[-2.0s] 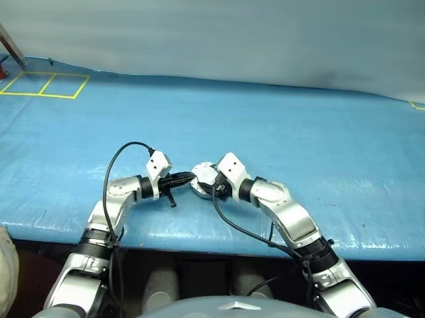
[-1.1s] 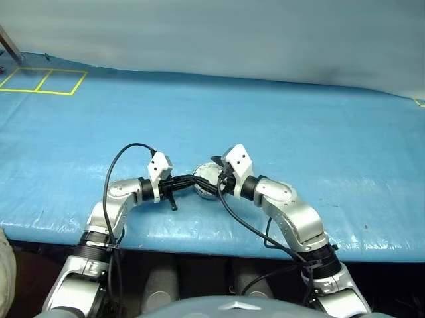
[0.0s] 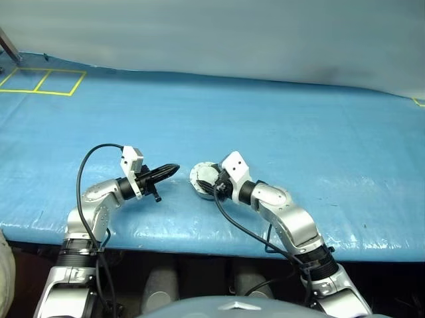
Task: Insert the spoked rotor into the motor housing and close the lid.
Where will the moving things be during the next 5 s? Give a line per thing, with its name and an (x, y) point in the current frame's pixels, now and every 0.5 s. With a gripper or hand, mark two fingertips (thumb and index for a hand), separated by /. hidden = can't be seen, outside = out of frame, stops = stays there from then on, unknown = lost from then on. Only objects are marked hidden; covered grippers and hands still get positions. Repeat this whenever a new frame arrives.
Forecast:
left gripper: (179, 166)/(180, 167) (180, 167)/(181, 168) (182, 170)/(183, 172) (184, 172)/(186, 174) (185, 174)/(186, 175) (190, 172)/(192, 174) (198, 169)/(200, 171) (200, 171)/(201, 173) stops
right gripper: (197, 181)/(211, 165) (198, 182)/(212, 165) (198, 182)/(211, 165) (198, 181)/(211, 164) (200, 180)/(211, 164) (201, 181)/(212, 164) (201, 180)/(214, 162) (202, 178)/(217, 159) (201, 166)/(220, 148) (228, 163)/(246, 166) (232, 170)/(237, 178)

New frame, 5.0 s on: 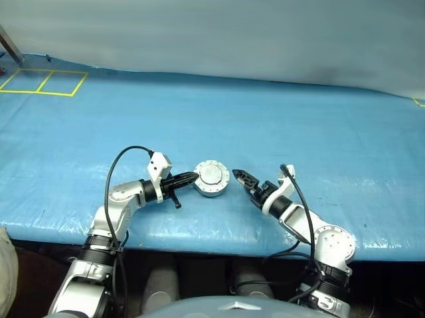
round silver motor housing: (211, 179) (210, 178) (209, 178) (210, 171) (212, 154) (215, 138) (201, 136) (193, 143) (195, 142) (186, 148) (160, 147)
round silver motor lid: (211, 175) (210, 174) (209, 174) (210, 167) (212, 150) (215, 133) (201, 132) (193, 140) (195, 139) (186, 146) (160, 144)
left gripper: (199, 174)/(199, 176) (198, 174)/(198, 176) (197, 174)/(198, 176) (195, 169)/(196, 171) (194, 157)/(193, 161) (192, 146)/(190, 151) (202, 138)/(197, 150) (201, 130)/(197, 144) (200, 131)/(197, 144) (190, 136)/(188, 148) (163, 132)/(163, 145)
right gripper: (232, 170)/(237, 178) (228, 171)/(232, 179) (224, 172)/(227, 180) (224, 166)/(226, 174) (228, 151)/(230, 160) (232, 135)/(233, 145) (218, 133)/(220, 142) (211, 139)/(213, 147) (213, 137)/(215, 145) (220, 128)/(224, 140) (215, 135)/(219, 147)

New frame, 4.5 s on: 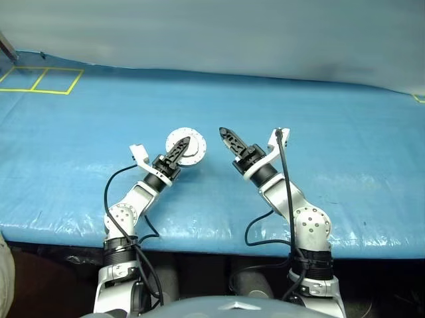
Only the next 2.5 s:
round silver motor housing: (186, 148) (160, 147) (135, 146) (132, 148) stops
round silver motor lid: (186, 146) (160, 144) (135, 142) (131, 143) stops
left gripper: (190, 136)/(188, 148) (163, 132)/(163, 145) (136, 128)/(137, 141) (122, 115)/(111, 131) (184, 142)/(201, 163) (196, 160)/(208, 187)
right gripper: (220, 128)/(224, 140) (215, 135)/(219, 147) (210, 143)/(214, 154) (213, 148)/(219, 155) (232, 164)/(248, 154) (236, 173)/(256, 158)
human hand: outside outside outside outside (1, 166)/(1, 155) (1, 152)/(1, 140)

